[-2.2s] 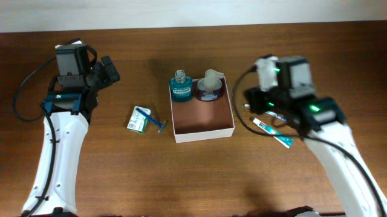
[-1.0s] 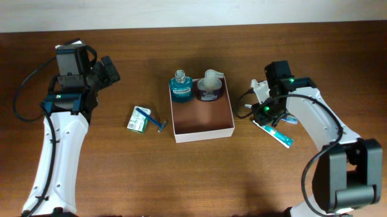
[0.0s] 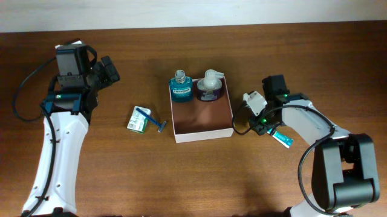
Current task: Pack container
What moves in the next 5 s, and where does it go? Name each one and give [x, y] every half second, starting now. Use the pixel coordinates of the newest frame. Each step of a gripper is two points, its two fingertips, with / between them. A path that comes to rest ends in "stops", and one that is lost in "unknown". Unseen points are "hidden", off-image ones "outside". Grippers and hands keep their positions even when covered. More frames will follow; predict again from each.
teal and white toothpaste tube: [273, 133] [272, 133] [271, 133] [270, 130] [245, 112] [210, 113] [201, 119] [199, 124] stops
robot's right gripper: [251, 128]/[259, 122] [253, 127]/[261, 121] [259, 126]/[262, 124] [261, 124]/[261, 124] [237, 98]/[237, 98] [191, 109]/[192, 109] [190, 112]/[191, 108] [197, 116]/[202, 104] [263, 90]/[282, 80] [262, 105]/[279, 99] [259, 114]/[273, 108]

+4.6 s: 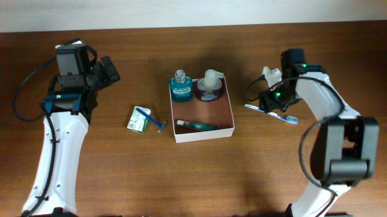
blue and white toothbrush: [272, 114] [271, 116] [271, 119] [271, 122] hidden hidden hidden [200, 109] stops
robot's right gripper: [260, 108]/[276, 103] [259, 116]/[272, 110] [266, 114]/[267, 113] [266, 111]/[266, 111] [243, 93]/[243, 93] [199, 108]/[199, 108] [206, 101]/[206, 100] [207, 105]/[212, 95] [222, 96]/[229, 89] [269, 89]/[295, 83] [287, 87]/[314, 88]

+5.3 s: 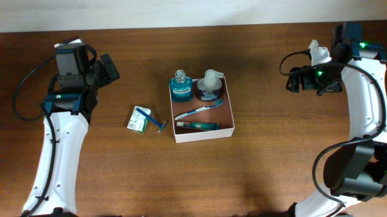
robot's left gripper: [78, 75]/[108, 63] [110, 91]/[131, 83] [138, 107]/[153, 103] [137, 108]/[149, 104] [137, 108]/[150, 104] [136, 110]/[147, 105] [135, 110]/[146, 105] [139, 113]/[144, 110] [136, 111]/[139, 110] [130, 95]/[136, 92] [132, 106]/[142, 102]

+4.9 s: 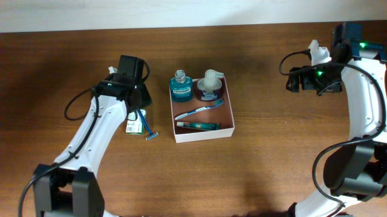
blue disposable razor: [146, 125] [146, 125] [146, 125] [147, 126] [147, 126] [146, 120] [153, 104] [173, 99] [186, 106] [199, 113] [204, 116]
robot's left gripper: [131, 103]/[141, 99] [134, 111]/[144, 108] [135, 110]/[145, 106] [135, 110]/[145, 106] [140, 114]/[143, 113] [141, 111]/[142, 110] [142, 82]/[144, 82] [178, 76]/[180, 76] [209, 89]/[211, 90] [210, 95]/[212, 96] [194, 99]/[213, 109]

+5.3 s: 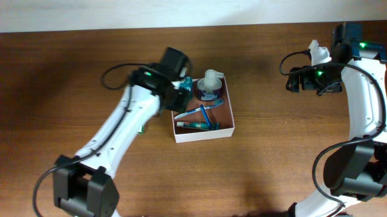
blue disposable razor: [207, 118] [207, 118] [207, 118] [207, 118] [207, 118] [207, 118] [207, 118] [208, 118] [212, 117] [215, 116] [217, 115]
small green and white box: [136, 121] [136, 121] [136, 121] [136, 121] [138, 120] [138, 110] [158, 98] [188, 100] [190, 103] [193, 105] [194, 107]
robot's left gripper: [158, 98]/[182, 103] [125, 100]/[155, 97] [125, 111]/[152, 108] [126, 116]/[152, 113] [132, 119]/[145, 119] [132, 122]/[142, 122] [147, 81]/[160, 82] [191, 94]/[203, 100] [199, 99]/[209, 106] [192, 84]/[206, 93] [161, 82]/[179, 87]

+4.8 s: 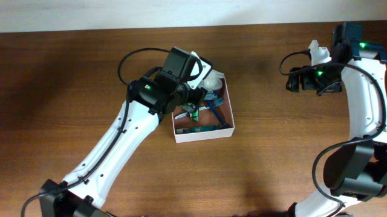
robot's left gripper: [184, 85]/[200, 95] [115, 80]/[146, 76] [102, 82]/[133, 74] stops
robot's right gripper: [287, 87]/[314, 88] [287, 87]/[314, 88] [287, 87]/[314, 88] [287, 87]/[314, 88] [287, 87]/[315, 88] [298, 79]/[336, 72] [306, 110]/[361, 93] [270, 123]/[308, 113] [269, 129]/[305, 120] [262, 134]/[294, 125] [260, 137]/[291, 128]

